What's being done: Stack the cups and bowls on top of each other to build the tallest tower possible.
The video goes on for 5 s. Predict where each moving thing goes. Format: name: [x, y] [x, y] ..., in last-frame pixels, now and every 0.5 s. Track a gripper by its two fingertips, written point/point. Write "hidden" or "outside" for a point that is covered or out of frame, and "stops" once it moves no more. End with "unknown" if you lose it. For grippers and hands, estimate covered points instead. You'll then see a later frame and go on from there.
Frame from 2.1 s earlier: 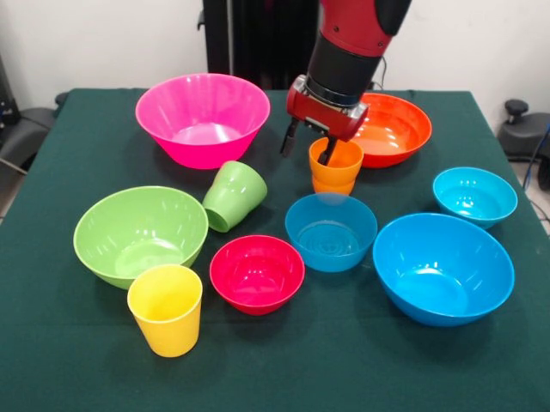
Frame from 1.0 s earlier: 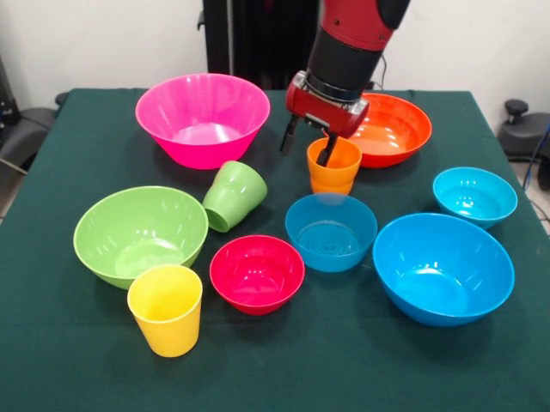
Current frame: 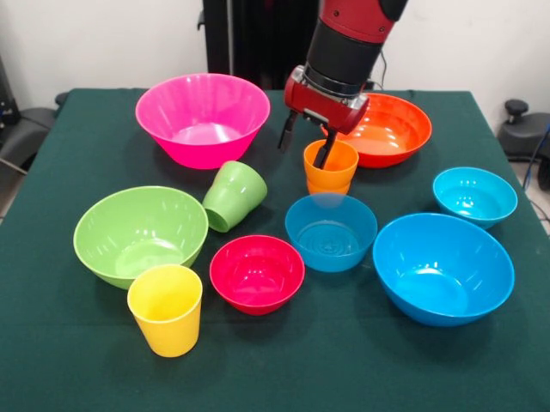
orange cup: [330, 171] [330, 171] [330, 171] [330, 171] [330, 171] [330, 171] [330, 171] [329, 171] [329, 172] [328, 172] [318, 172]
gripper: [316, 167]/[290, 154] [316, 166]/[290, 153] [316, 166]/[290, 153] [316, 166]/[290, 153] [315, 166]/[289, 153] [315, 166]/[289, 153] [315, 166]/[289, 153] [317, 163]/[290, 150] [316, 163]/[290, 150] [313, 165]/[287, 152] [303, 176]/[277, 163]

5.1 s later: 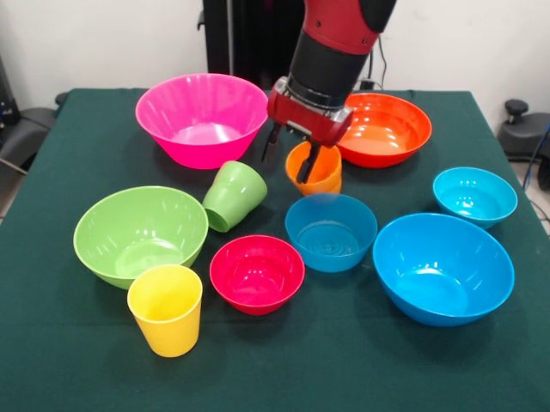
orange cup: [315, 173] [294, 173] [293, 176] [290, 178] [286, 184] [278, 199] stops
green cup: [234, 196] [222, 192] [207, 189] [199, 187] [194, 185] stops
gripper: [300, 180]/[274, 166] [292, 192]/[267, 178] [292, 194]/[267, 181] [293, 193]/[268, 180] [319, 179]/[292, 165] [376, 145]/[349, 132] [371, 123]/[343, 109] [328, 111]/[303, 96] [243, 122]/[222, 106] [240, 131]/[218, 116] [244, 132]/[221, 117]

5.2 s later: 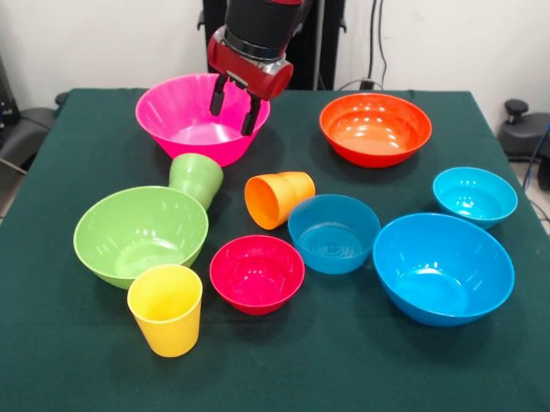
gripper: [244, 133]/[221, 118] [248, 149]/[225, 135] [248, 164]/[226, 150] [249, 165]/[227, 151] [250, 165]/[228, 151] [239, 155]/[217, 141] [210, 140]/[187, 126] [208, 135]/[184, 121] stops

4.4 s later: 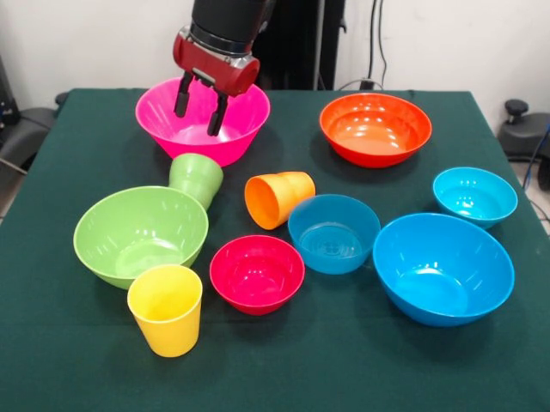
gripper: [211, 133]/[187, 119] [211, 134]/[187, 120] [211, 135]/[187, 121] [211, 135]/[187, 121] [209, 135]/[186, 122] [208, 137]/[184, 123] [212, 138]/[188, 125] [211, 139]/[187, 125] [204, 136]/[189, 128] [197, 132]/[197, 132] [197, 132]/[197, 132]

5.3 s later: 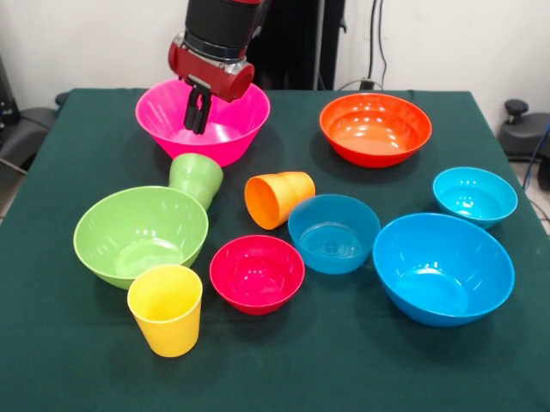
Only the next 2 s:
gripper: [197, 132]/[197, 132] [200, 132]/[200, 132] [208, 133]/[208, 133] [219, 135]/[218, 135] [231, 147]/[206, 135]

